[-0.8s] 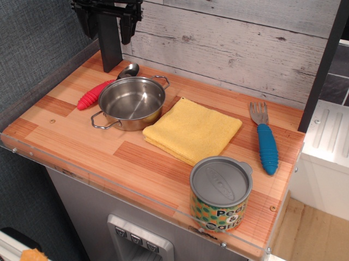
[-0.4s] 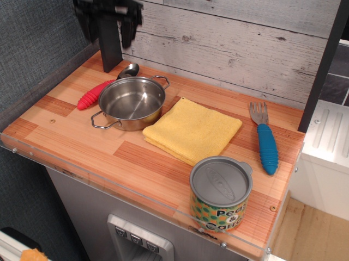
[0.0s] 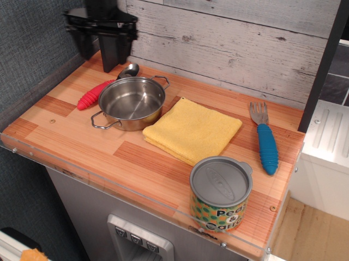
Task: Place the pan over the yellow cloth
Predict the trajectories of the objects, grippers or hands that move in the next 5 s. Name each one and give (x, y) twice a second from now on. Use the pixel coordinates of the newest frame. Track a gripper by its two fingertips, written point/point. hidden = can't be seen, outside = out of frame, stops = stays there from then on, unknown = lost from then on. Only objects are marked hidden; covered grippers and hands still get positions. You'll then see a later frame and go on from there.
silver metal pan: (132, 103) (132, 103) (132, 103) (132, 104) (132, 105) (132, 100) (136, 85) (168, 93) (192, 107) (200, 117) (198, 123)
black robot gripper: (87, 59)/(123, 64) (77, 87)/(115, 89) (73, 102)/(111, 101) (84, 108)/(110, 106) (95, 115)/(109, 112) (98, 111)/(108, 108) (99, 95)/(109, 92) (129, 101)/(140, 100) (153, 114)/(163, 112) (161, 123)/(172, 122) (158, 127)/(176, 127)

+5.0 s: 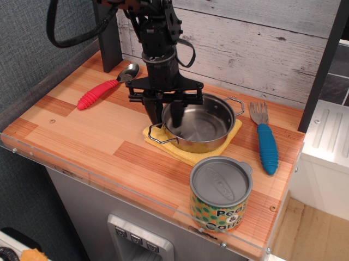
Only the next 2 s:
black robot gripper: (158, 127)/(176, 127) (142, 111)/(179, 112) (122, 90)/(161, 95) (97, 74)/(140, 79) (78, 62)/(126, 66)

